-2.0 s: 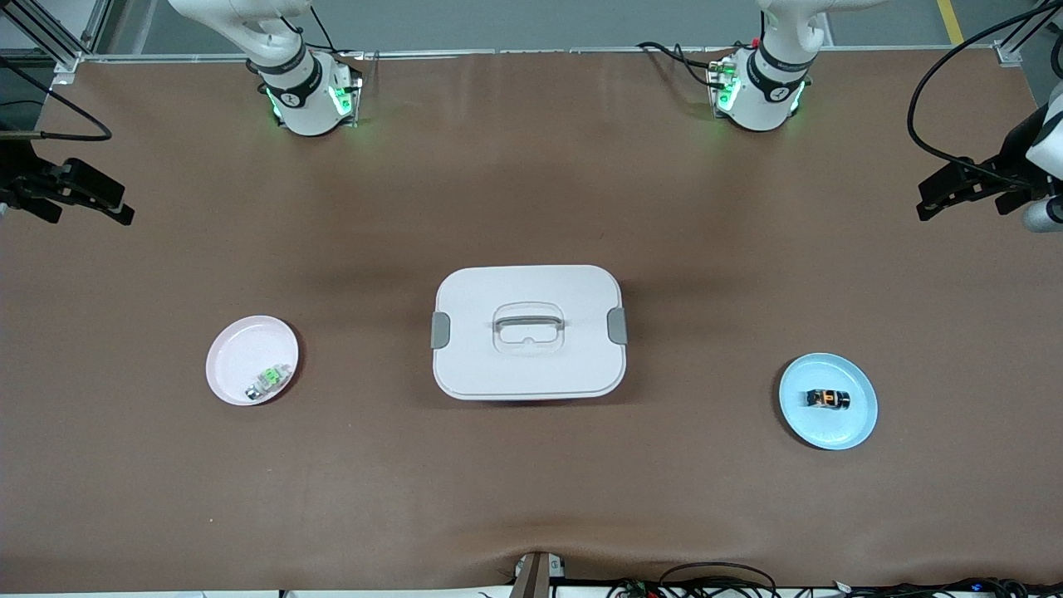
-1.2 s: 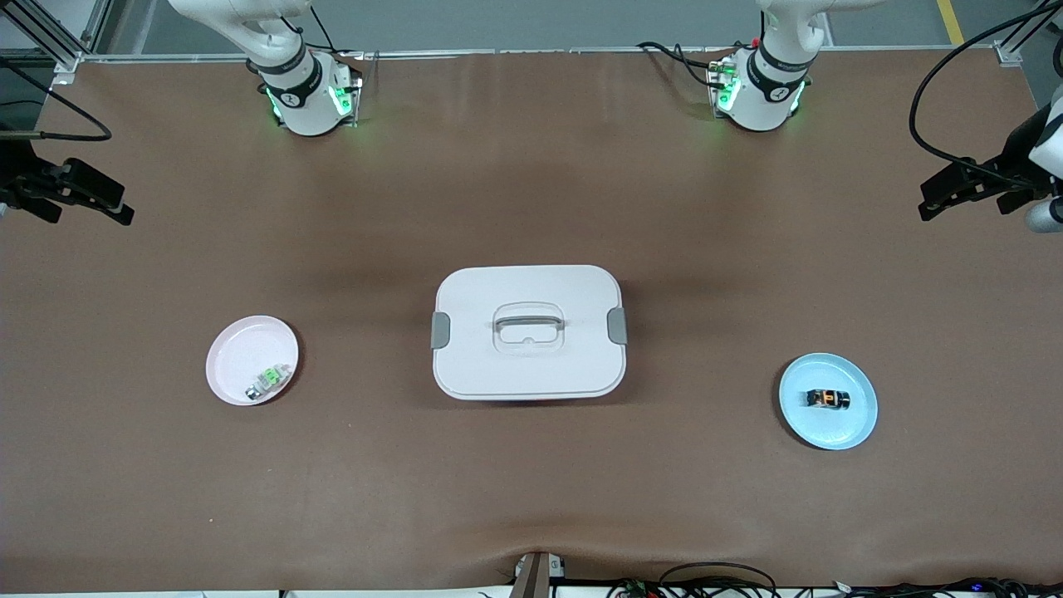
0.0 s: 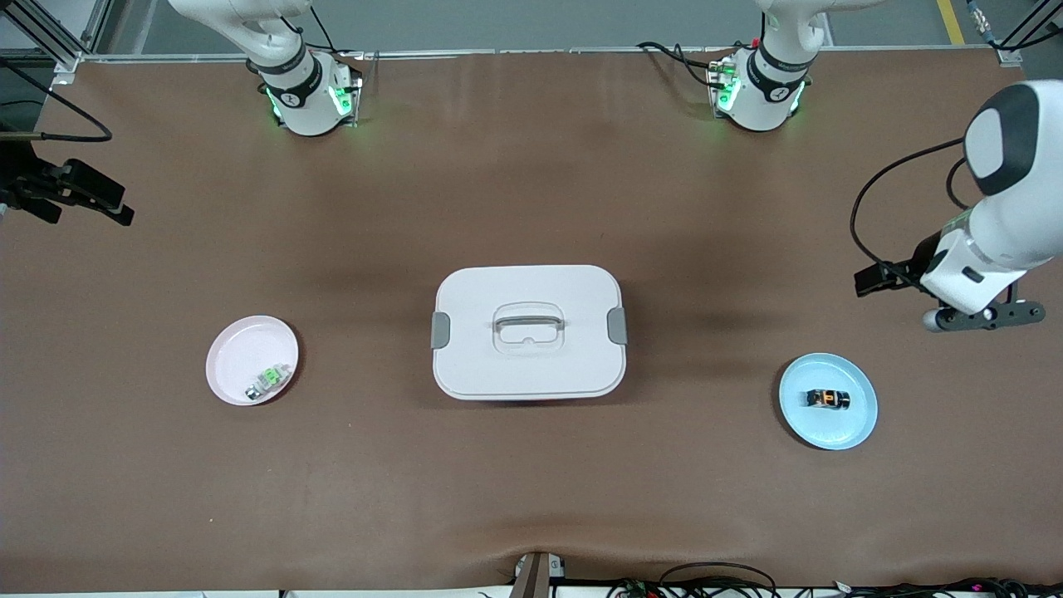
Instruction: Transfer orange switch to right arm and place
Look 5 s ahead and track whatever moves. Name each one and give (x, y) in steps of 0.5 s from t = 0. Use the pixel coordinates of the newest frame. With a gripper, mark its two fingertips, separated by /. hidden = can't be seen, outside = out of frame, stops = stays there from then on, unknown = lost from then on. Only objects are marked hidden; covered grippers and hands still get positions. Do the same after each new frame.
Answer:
orange and black switch: (827, 399) (827, 399) (827, 399) (827, 399) (827, 399) (827, 399) (827, 399) (829, 397) (836, 374) (828, 343) (769, 316)
robot's left gripper: (861, 292)/(918, 286) (851, 334)/(902, 328) (832, 372)/(881, 368) (824, 384)/(872, 386) (813, 389)/(859, 392) (812, 393)/(854, 396) (811, 398)/(849, 400) (816, 401)/(850, 403) (838, 378)/(875, 381) (823, 348)/(863, 351) (760, 320)/(799, 316)

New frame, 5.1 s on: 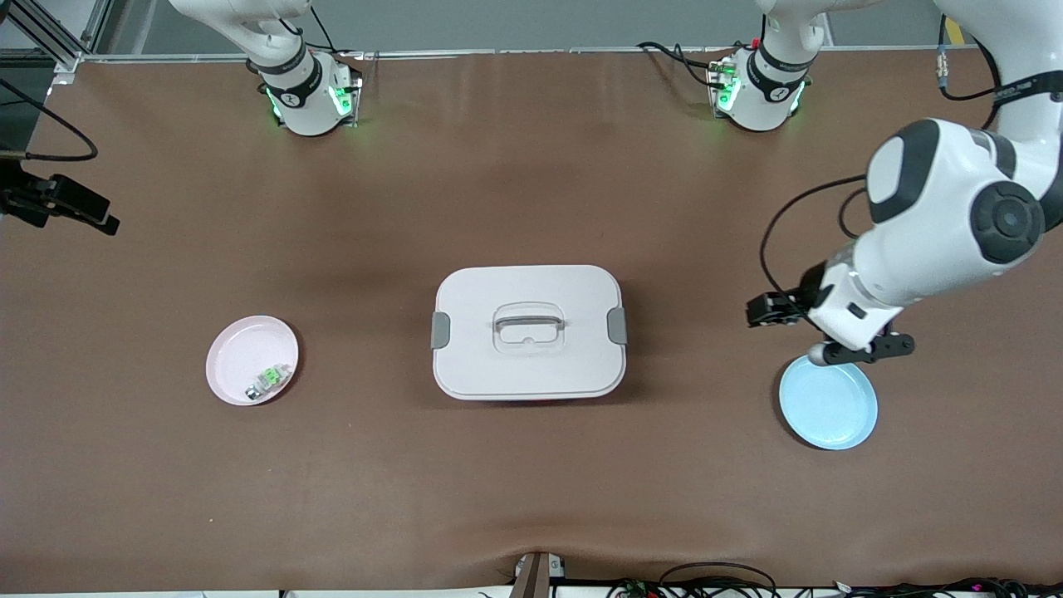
orange and black switch: (761, 312) (656, 283) (569, 265) (522, 254) (477, 253) stops
robot's left gripper: (748, 317)/(786, 312) (646, 288)/(683, 275) (565, 270)/(600, 251) (519, 255)/(548, 230) (472, 257)/(494, 226) (465, 258)/(484, 226) stops
robot's right gripper: (48, 222)/(114, 229) (73, 241)/(135, 248) (92, 250)/(150, 257) (161, 261)/(201, 270) (226, 241)/(253, 249) (291, 226)/(319, 229) (370, 215)/(403, 212) (417, 235)/(445, 234) (446, 248)/(473, 249) (463, 238)/(491, 237) (465, 239)/(496, 235)

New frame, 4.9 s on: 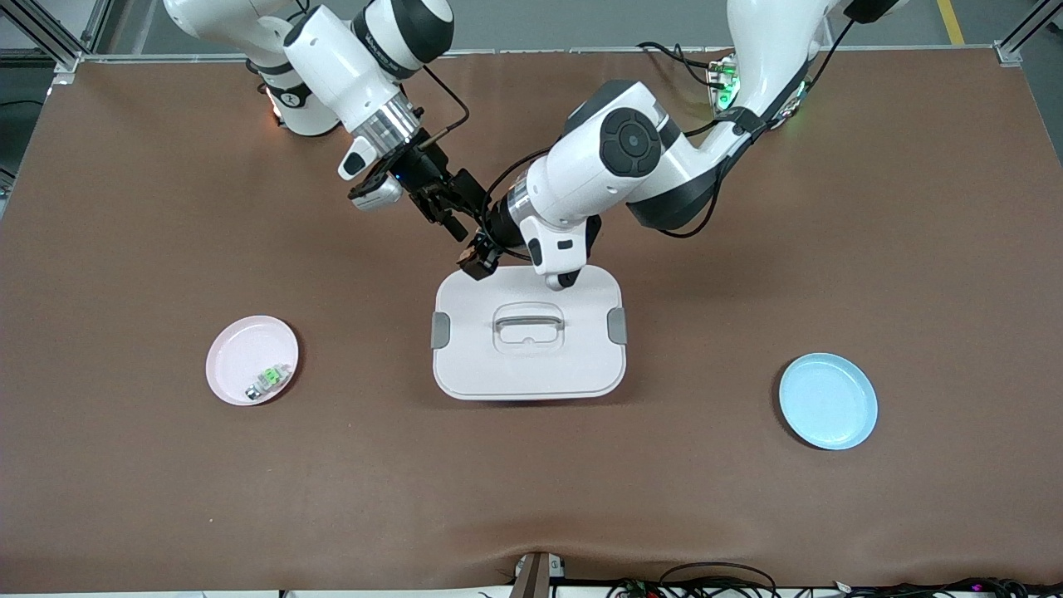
orange and black switch: (472, 257) (472, 258) (472, 259) (472, 260) (475, 261) (480, 264) (456, 282) (412, 302) (335, 322) (239, 316) (206, 317)
robot's left gripper: (466, 266)/(485, 234) (466, 266)/(485, 234) (467, 268)/(486, 235) (466, 269)/(487, 233) (469, 278)/(494, 235) (521, 320)/(545, 275) (590, 336)/(620, 293) (710, 362)/(749, 324) (793, 364)/(842, 336) (886, 352)/(945, 333) (921, 314)/(989, 301)
robot's right gripper: (465, 238)/(495, 234) (470, 248)/(498, 243) (480, 253)/(495, 250) (480, 253)/(495, 250) (481, 254)/(497, 249) (480, 263)/(498, 256) (453, 284)/(473, 274) (413, 304)/(431, 292) (329, 328)/(344, 312) (227, 322)/(240, 304) (190, 324)/(200, 305)

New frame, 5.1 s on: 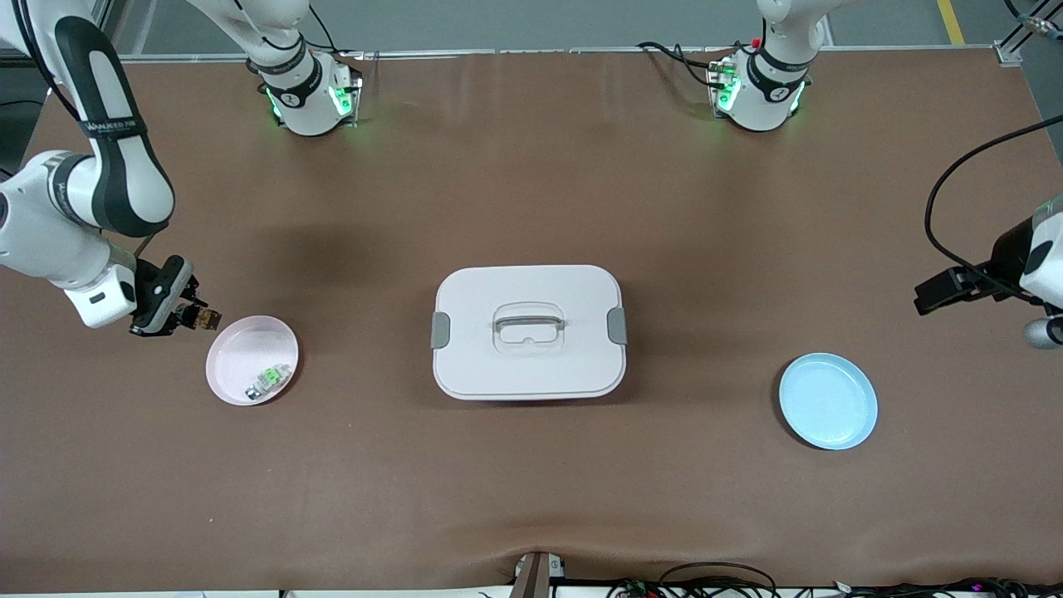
orange and black switch: (203, 317) (206, 332) (222, 338) (240, 341) (246, 344) stops
robot's left gripper: (922, 308)/(990, 295) (923, 253)/(1001, 245) (928, 219)/(1003, 219) (916, 204)/(990, 204) (919, 200)/(993, 200) (921, 198)/(995, 198) (920, 196)/(994, 196) (925, 194)/(1001, 194) (922, 196)/(997, 196) stops
robot's right gripper: (190, 326)/(201, 307) (189, 346)/(198, 327) (209, 348)/(216, 330) (234, 351)/(240, 333) (239, 355)/(245, 337) (241, 358)/(247, 340) (242, 362)/(248, 344) (232, 374)/(247, 334) (227, 376)/(244, 333) (212, 372)/(236, 330) (161, 353)/(198, 314)

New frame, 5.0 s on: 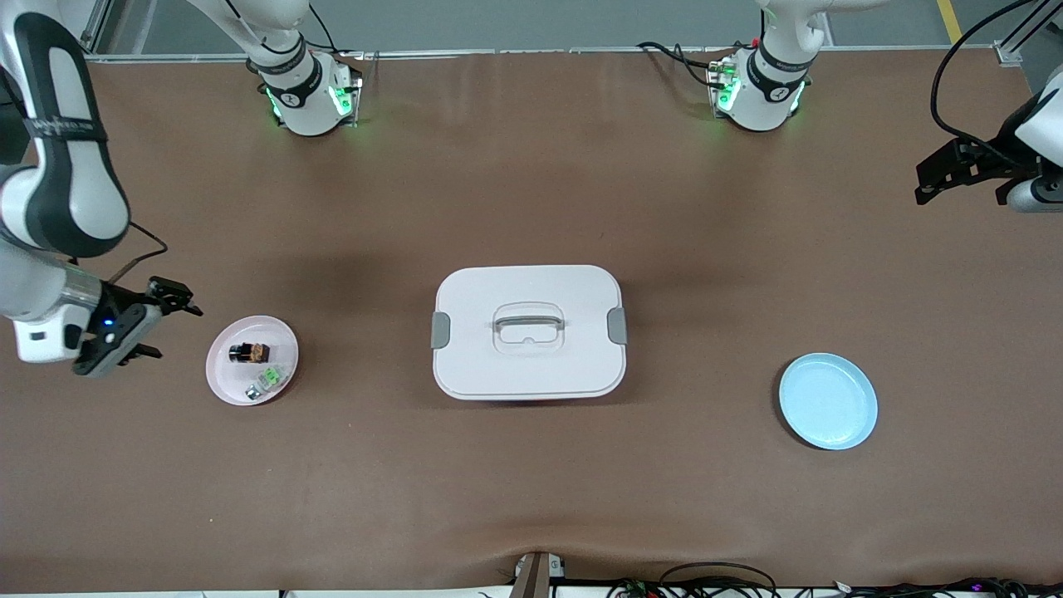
robot's right gripper: (162, 353)/(198, 314) (117, 331)/(170, 303) (60, 307)/(120, 295) (33, 287)/(99, 280) (13, 260)/(81, 253) (0, 236)/(75, 226) (11, 237)/(86, 225) (2, 220)/(77, 211) (2, 212)/(77, 210) stops

